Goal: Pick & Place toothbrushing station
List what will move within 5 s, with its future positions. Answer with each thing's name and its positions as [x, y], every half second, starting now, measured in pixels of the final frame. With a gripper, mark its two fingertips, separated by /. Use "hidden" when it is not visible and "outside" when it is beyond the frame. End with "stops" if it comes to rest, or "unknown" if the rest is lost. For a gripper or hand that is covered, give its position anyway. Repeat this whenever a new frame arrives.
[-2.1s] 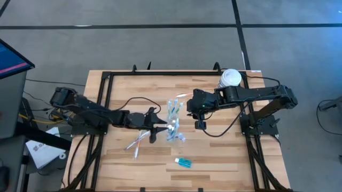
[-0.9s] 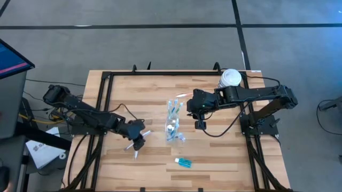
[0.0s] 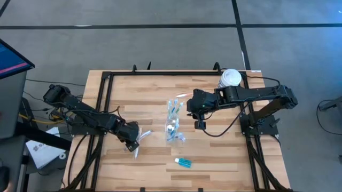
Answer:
purple and white toothbrush: [137, 140] [137, 140] [137, 140] [138, 138] [141, 135] [148, 132] [150, 131] [155, 130] [158, 123] [159, 109] [161, 107]
robot's left gripper: [131, 142]/[133, 145] [128, 143]/[130, 146] [125, 145]/[128, 148] [126, 146]/[126, 146] [132, 144]/[132, 144] [143, 140]/[144, 141] [145, 138]/[146, 139] [155, 137]/[155, 138] [160, 126]/[160, 127] [163, 114]/[163, 115] [165, 112]/[165, 113]
robot's right gripper: [188, 115]/[188, 111] [188, 115]/[188, 111] [188, 115]/[188, 111] [188, 115]/[188, 111] [188, 115]/[188, 111] [179, 112]/[179, 109] [166, 105]/[166, 101] stops

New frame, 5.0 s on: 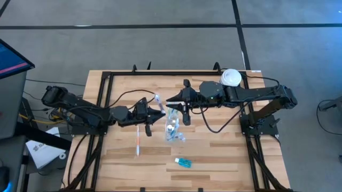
purple and white toothbrush: [161, 107] [167, 108] [170, 108] [170, 108] [171, 108] [172, 108] [173, 108] [174, 108] [175, 109] [186, 105] [183, 105]
robot's left gripper: [165, 112]/[165, 113] [172, 111]/[172, 112] [175, 114]/[175, 115] [175, 113]/[175, 114] [175, 113]/[175, 114] [175, 113]/[175, 114] [175, 113]/[175, 114] [175, 112]/[175, 114] [174, 115]/[175, 119] stops
robot's right gripper: [166, 105]/[167, 101] [166, 105]/[167, 102] [167, 106]/[167, 102] [166, 104]/[166, 101] [166, 104]/[166, 100] [162, 106]/[162, 103] [163, 104]/[163, 104] [167, 105]/[167, 105] [171, 105]/[171, 105] [182, 101]/[182, 101] [180, 100]/[180, 99]

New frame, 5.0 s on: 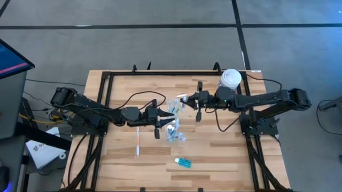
purple and white toothbrush: [183, 105] [179, 106] [175, 107] [172, 109] stops
robot's right gripper: [180, 100]/[180, 99] [173, 102]/[173, 102] [169, 105]/[169, 105] [169, 106]/[169, 105] [169, 108]/[169, 105] [169, 109]/[169, 107] [169, 110]/[169, 109] [169, 111]/[169, 110] [169, 112]/[169, 109] [170, 111]/[170, 106] [178, 106]/[178, 101]

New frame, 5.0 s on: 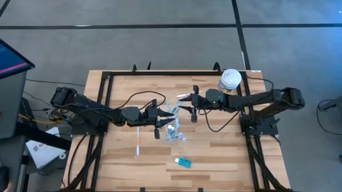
robot's right gripper: [178, 106]/[178, 101] [188, 99]/[189, 95] [194, 94]/[196, 90] [198, 91]/[200, 87] [197, 91]/[199, 87] [197, 92]/[198, 89] [196, 94]/[196, 90] [196, 95]/[196, 91] [196, 93]/[197, 91] stops

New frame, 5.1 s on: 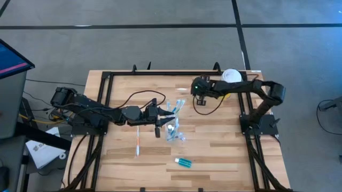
pink and white toothbrush: [190, 89] [194, 84] [196, 84] [196, 94] [192, 106] [189, 112] [184, 117] [182, 118] [181, 120] stops
robot's left gripper: [174, 113]/[175, 117] [174, 114]/[175, 117] [174, 114]/[175, 117] [174, 114]/[175, 117] [174, 112]/[175, 116] [171, 112]/[171, 115] [171, 115]/[171, 119] [172, 116]/[172, 120] [174, 119]/[174, 122] [179, 124]/[179, 127] [180, 118]/[180, 121]
robot's right gripper: [198, 89]/[198, 89] [202, 84]/[202, 84] [205, 83]/[205, 83] [204, 92]/[204, 92] [202, 103]/[202, 103] [200, 107]/[200, 107] [191, 113]/[191, 113] [189, 115]/[189, 115] stops

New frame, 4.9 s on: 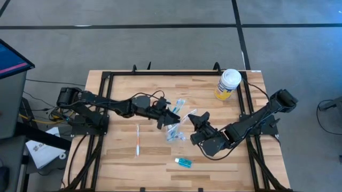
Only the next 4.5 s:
pink and white toothbrush: [181, 121] [181, 121] [181, 121] [180, 121] [180, 121] [180, 120] [178, 119] [174, 123] [171, 125] [173, 126]
robot's left gripper: [180, 118]/[180, 121] [186, 120]/[185, 123] [188, 119]/[188, 122] [188, 121]/[188, 122] [188, 122]/[188, 122] [188, 121]/[188, 121] [186, 118]/[186, 119] [179, 124]/[179, 124] [173, 125]/[173, 125] [177, 130]/[177, 130]
robot's right gripper: [188, 115]/[188, 115] [188, 115]/[188, 115] [188, 115]/[188, 115] [188, 116]/[188, 116] [190, 120]/[190, 118] [191, 123]/[191, 121] [196, 124]/[196, 122] [200, 121]/[201, 119] stops

